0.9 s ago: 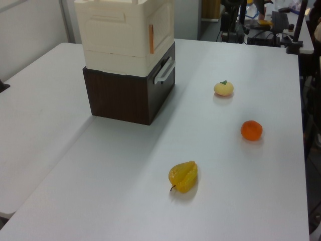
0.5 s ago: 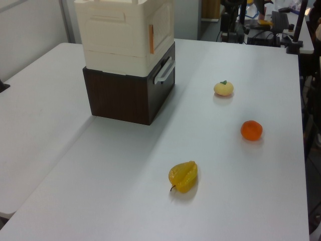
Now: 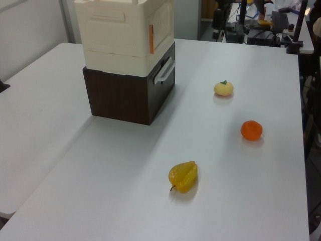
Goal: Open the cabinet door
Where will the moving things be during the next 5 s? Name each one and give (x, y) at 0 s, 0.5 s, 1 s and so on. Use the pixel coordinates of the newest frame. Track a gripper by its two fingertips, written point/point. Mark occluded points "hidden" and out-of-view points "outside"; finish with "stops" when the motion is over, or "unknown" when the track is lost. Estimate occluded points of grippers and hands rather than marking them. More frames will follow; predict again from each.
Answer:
cream cabinet door with orange handle: (161, 28) (161, 28) (161, 28) (161, 28) (161, 28) (161, 28) (161, 28) (161, 28) (163, 28) (167, 28) (172, 27)
gripper: (222, 30)/(215, 39) (189, 29)/(183, 38) (175, 25)/(167, 33) (166, 29)/(156, 38) (161, 31)/(153, 40) (158, 35)/(152, 41) (153, 36)/(150, 40) (152, 37)/(151, 38) (155, 37)/(153, 39) (167, 37)/(165, 39) (183, 27)/(175, 35)

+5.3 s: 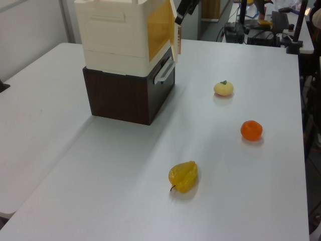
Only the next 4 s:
cream cabinet door with orange handle: (175, 27) (177, 27) (183, 26) (191, 24) (201, 20) (203, 15) (202, 13) stops
gripper: (188, 14)/(177, 24) outside/(166, 4) (172, 9)/(162, 18) (194, 17)/(189, 29) (216, 14)/(215, 27) (223, 18)/(220, 26) (232, 35)/(228, 44) (236, 37)/(232, 46) (236, 37)/(232, 46)

